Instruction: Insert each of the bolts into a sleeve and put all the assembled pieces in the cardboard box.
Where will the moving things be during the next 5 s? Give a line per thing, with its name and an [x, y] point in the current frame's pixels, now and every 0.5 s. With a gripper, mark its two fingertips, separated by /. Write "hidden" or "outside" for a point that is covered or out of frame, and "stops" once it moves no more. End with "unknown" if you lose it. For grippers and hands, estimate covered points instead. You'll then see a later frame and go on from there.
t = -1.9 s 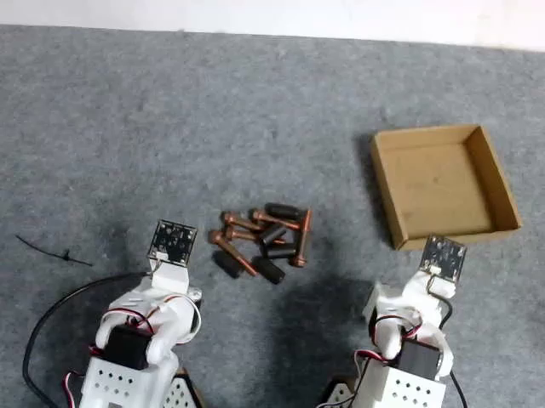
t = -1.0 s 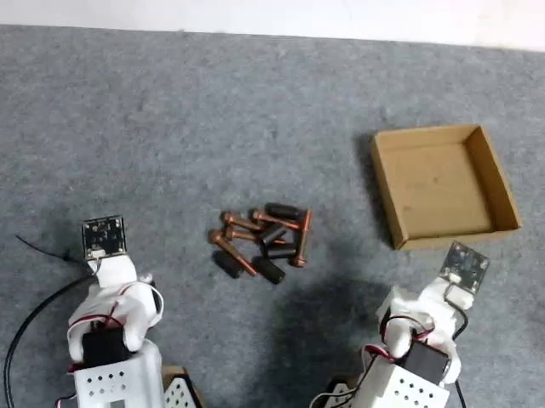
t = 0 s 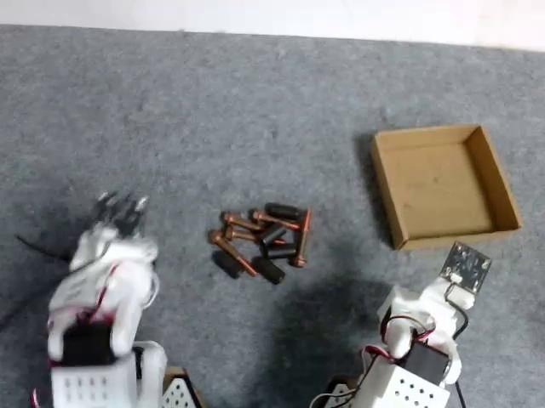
copper bolt: [303, 239] [303, 239] [303, 239] [303, 239] hidden [303, 239] [303, 239] [313, 245] [315, 246] hidden hidden
black sleeve: [279, 251] [279, 251] [279, 251] [279, 251] hidden hidden hidden [268, 247] stops
left gripper: [126, 204]/[141, 201] [142, 215]/[161, 214] [152, 221]/[172, 222] stops
right gripper: [420, 295]/[425, 298] [420, 295]/[428, 299] [392, 271]/[410, 272] [323, 229]/[352, 222] [272, 235]/[297, 221] [272, 244]/[295, 229] [272, 247]/[295, 230] [278, 251]/[301, 235] [286, 245]/[300, 235] [295, 254]/[309, 245] [305, 263]/[318, 254]

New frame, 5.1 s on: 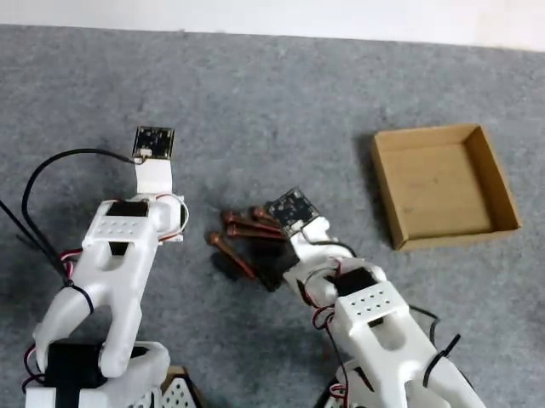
left gripper: [152, 218]/[172, 219] [152, 218]/[172, 219] [152, 218]/[172, 219] [152, 218]/[172, 219] [152, 218]/[172, 219] [152, 218]/[172, 219] [187, 221]/[207, 224] [207, 226]/[228, 225] [215, 230]/[237, 223] [220, 232]/[241, 225] [225, 234]/[244, 226]
right gripper: [307, 264]/[320, 256] [289, 275]/[301, 264] [285, 279]/[298, 268] [287, 277]/[300, 266] [288, 273]/[301, 262] [300, 271]/[313, 262] [305, 261]/[319, 253] [308, 256]/[323, 248] stops

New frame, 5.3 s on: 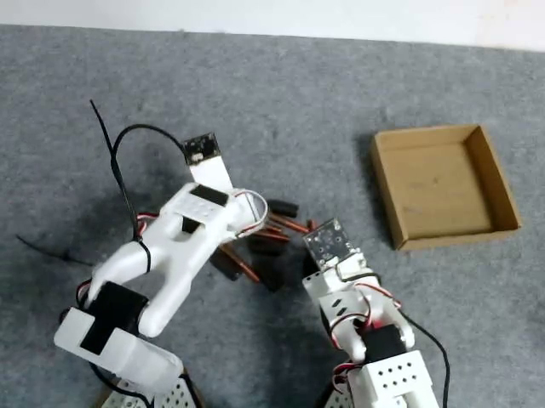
copper bolt: [252, 223] [248, 224] [244, 225] [244, 225] [244, 225] [244, 225] [244, 224] [242, 224] [232, 224] [223, 222] [221, 213]
copper bolt: [259, 234] [258, 234] [258, 234] [258, 234] [258, 234] [258, 234] [258, 234] [258, 236] [258, 243] [257, 247] [255, 240]
black sleeve: [267, 247] [265, 249] [264, 251] [264, 252] [264, 252] [264, 252] [264, 252] [264, 252] [264, 256] [264, 259] [264, 260]
left gripper: [227, 235]/[246, 227] [226, 235]/[241, 229] [224, 235]/[235, 231] [221, 233]/[235, 228] [217, 231]/[235, 223] [217, 228]/[242, 216] [221, 226]/[247, 213] [221, 226]/[242, 214] [218, 224]/[232, 215] [213, 218]/[221, 212] [204, 202]/[211, 195]

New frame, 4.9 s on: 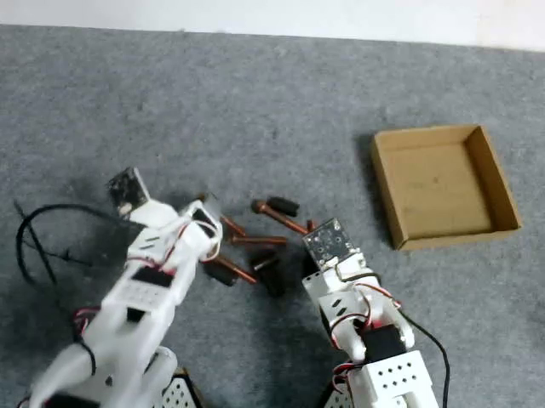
copper bolt: [221, 214] [217, 209] [186, 220] [188, 220] [192, 220] [192, 220] [192, 220] [187, 224] [187, 215] [186, 207] [186, 193]
black sleeve: hidden [316, 233] [316, 233] [316, 233] [316, 233] [316, 233] [316, 233] [316, 233] [286, 238] [255, 242] [249, 246]
left gripper: [204, 204]/[212, 196] [200, 195]/[209, 189] [173, 207]/[181, 201] [169, 211]/[181, 202] [171, 212]/[187, 200] [177, 220]/[199, 205] [177, 223]/[198, 207] [178, 218]/[186, 212] [180, 211]/[189, 205] [182, 204]/[192, 198] [181, 189]/[190, 182]
right gripper: [309, 255]/[324, 247] [306, 237]/[324, 229] [306, 237]/[324, 229] [306, 237]/[324, 229] [306, 237]/[324, 229] [306, 237]/[324, 229] [306, 237]/[324, 229] [306, 237]/[324, 229] [276, 242]/[292, 232] [247, 247]/[261, 235] [241, 250]/[255, 238]

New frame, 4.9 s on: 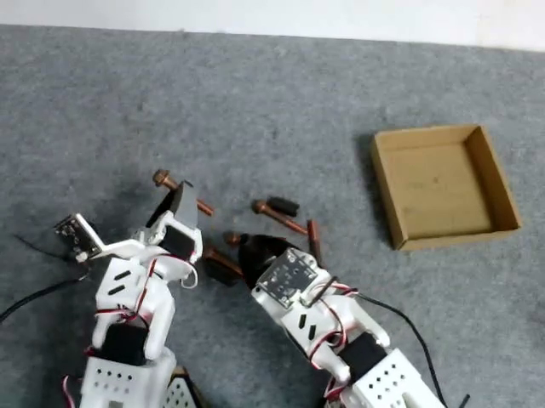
copper bolt: [182, 192] [200, 196] [212, 209] [211, 206] [225, 215] [223, 223] [244, 243] [259, 246] [293, 225] [367, 192] [397, 194]
black sleeve: [250, 246] [245, 248] [245, 248] [252, 244] [253, 244] [253, 246] [253, 247] [257, 243] [290, 219] [366, 186] [398, 189]
left gripper: [177, 189]/[186, 182] [196, 191]/[204, 184] [208, 205]/[216, 198] [206, 201]/[215, 195] [221, 211]/[230, 205] [219, 219]/[228, 213] [234, 236]/[251, 229] [220, 229]/[261, 215] [175, 211]/[215, 178] [175, 207]/[211, 188] [174, 200]/[181, 197]
right gripper: [242, 249]/[255, 237] [238, 252]/[251, 240] [238, 252]/[251, 240] [244, 248]/[257, 235] [244, 248]/[258, 235] [244, 250]/[258, 237] [245, 251]/[259, 237] [249, 247]/[263, 234] [279, 221]/[298, 213] [355, 183]/[376, 184] [386, 187]/[408, 190]

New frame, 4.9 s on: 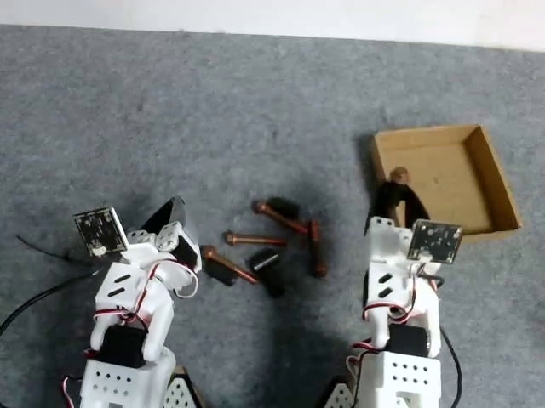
copper bolt: [396, 192] [403, 200] [428, 201] hidden hidden [443, 206] stops
black sleeve: [397, 187] [404, 196] hidden hidden hidden [448, 201] stops
left gripper: [174, 200]/[181, 197] [174, 200]/[181, 197] [173, 197]/[179, 195] [173, 196]/[179, 193] [173, 196]/[179, 193] [173, 196]/[179, 193] [173, 196]/[179, 193] [173, 196]/[179, 193] [173, 196]/[179, 193] [183, 203]/[189, 201] [196, 212]/[202, 210]
right gripper: [385, 185]/[406, 188] [392, 196]/[414, 199] [420, 197]/[438, 206] [433, 192]/[456, 210] [388, 192]/[424, 206] [342, 197]/[387, 202] [334, 206]/[380, 211] stops

